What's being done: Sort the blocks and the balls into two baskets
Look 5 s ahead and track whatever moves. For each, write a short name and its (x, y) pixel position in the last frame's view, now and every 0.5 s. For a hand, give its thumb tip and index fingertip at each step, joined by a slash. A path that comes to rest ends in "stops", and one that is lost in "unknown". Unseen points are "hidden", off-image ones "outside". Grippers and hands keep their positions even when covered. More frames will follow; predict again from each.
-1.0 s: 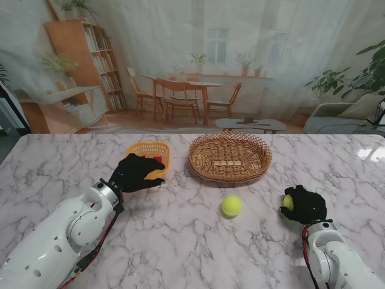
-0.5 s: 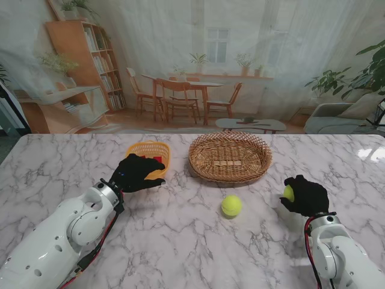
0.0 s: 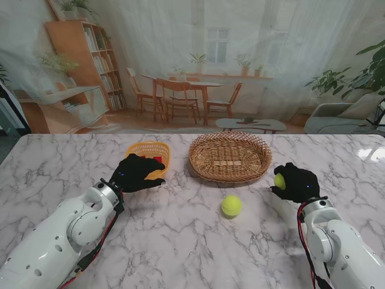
yellow tennis ball: (283, 181) (259, 164) (252, 161) (250, 164) (248, 166) hidden hidden (256, 161) stops
right robot hand: (271, 188)/(275, 172) (249, 172)/(251, 155) (238, 167)/(240, 150) (229, 164)/(231, 147) (223, 162)/(224, 144) (223, 165)/(225, 145) (221, 183)/(221, 161) (218, 201)/(218, 180) (218, 212)/(219, 193) (220, 216)/(221, 196) (222, 216)/(221, 197)

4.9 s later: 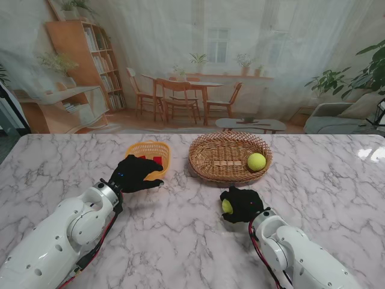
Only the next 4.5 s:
yellow tennis ball: (232, 205) (233, 201) (232, 187) (231, 169) (230, 156) (226, 150) (225, 151) (225, 155) stops
right robot hand: (222, 217)/(221, 197) (223, 211)/(222, 192) (222, 197)/(221, 179) (222, 180)/(221, 161) (222, 166)/(221, 150) (216, 158)/(216, 144) (209, 157)/(209, 141) (199, 158)/(200, 140) (191, 179)/(192, 159) (197, 180)/(198, 162)

